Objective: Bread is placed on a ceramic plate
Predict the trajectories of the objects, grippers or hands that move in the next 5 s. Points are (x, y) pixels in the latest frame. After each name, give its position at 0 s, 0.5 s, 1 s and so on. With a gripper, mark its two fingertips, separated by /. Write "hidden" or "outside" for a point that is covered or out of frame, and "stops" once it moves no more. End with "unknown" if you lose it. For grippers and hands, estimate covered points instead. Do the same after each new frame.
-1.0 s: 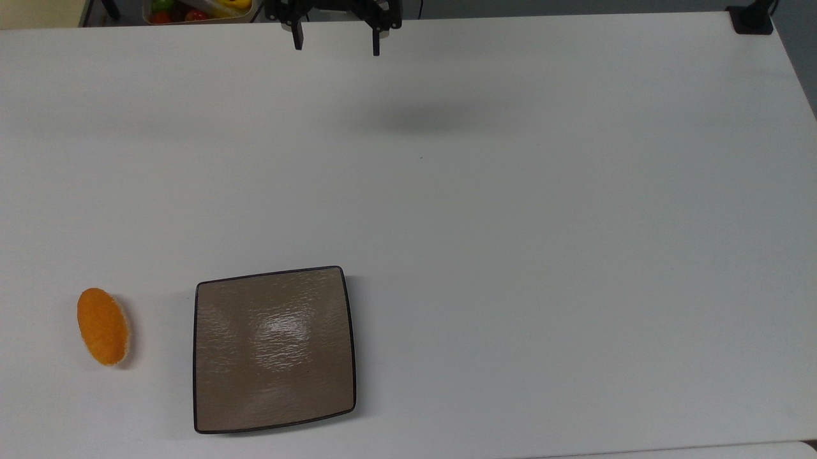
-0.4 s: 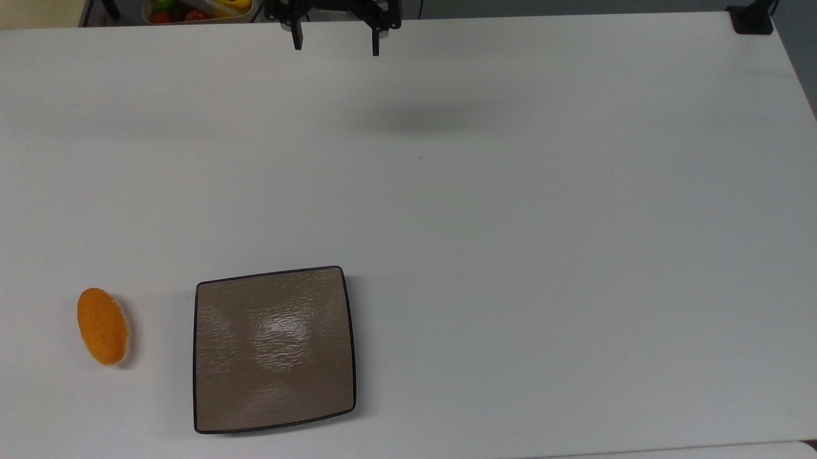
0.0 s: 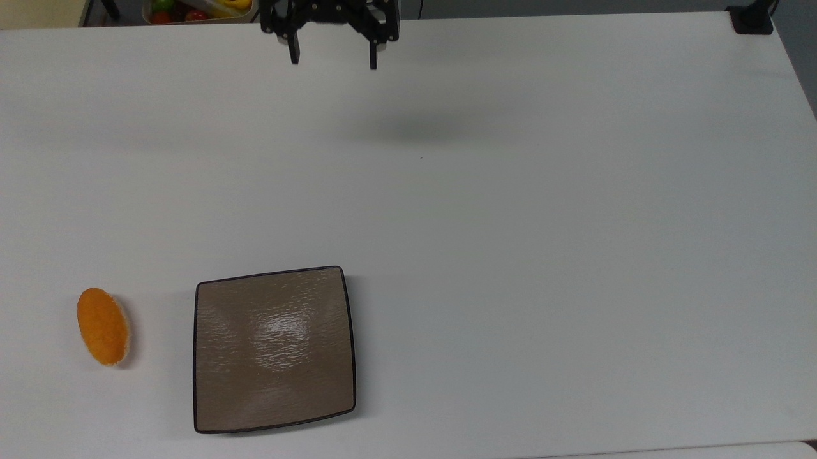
orange oval bread: (103, 328) (103, 328) (103, 328) (103, 328) (103, 328) (103, 329) (99, 333) (98, 334) (96, 335) (85, 338) (133, 347)
gripper: (298, 60)/(369, 65) (218, 164)/(290, 165) (127, 227)/(199, 227) (72, 261)/(143, 261) (68, 288)/(136, 287) (56, 298)/(120, 298) (78, 305)/(99, 305) (79, 305)/(98, 305) (85, 306)/(92, 305) (65, 307)/(73, 307) (109, 315)/(116, 315)

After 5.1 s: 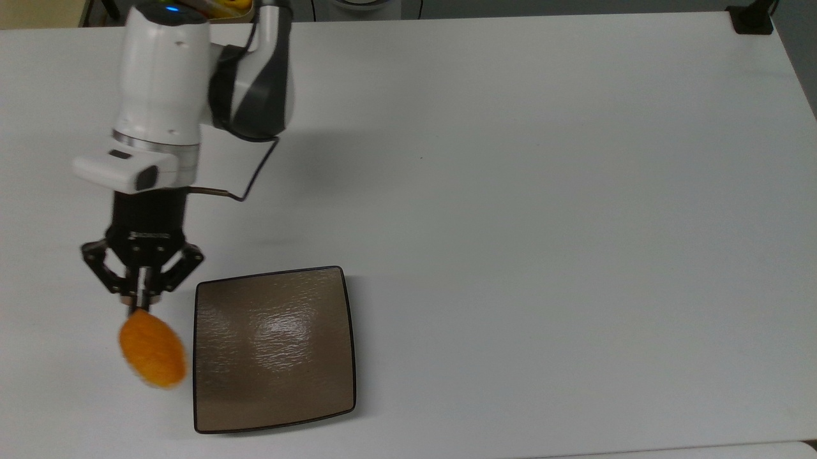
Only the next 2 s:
orange oval bread: (152, 349) (245, 357) (290, 327) stops
gripper: (134, 320)/(141, 319) (215, 327)/(228, 324) (201, 324)/(263, 310) (185, 288)/(257, 284) (221, 222)/(292, 218)

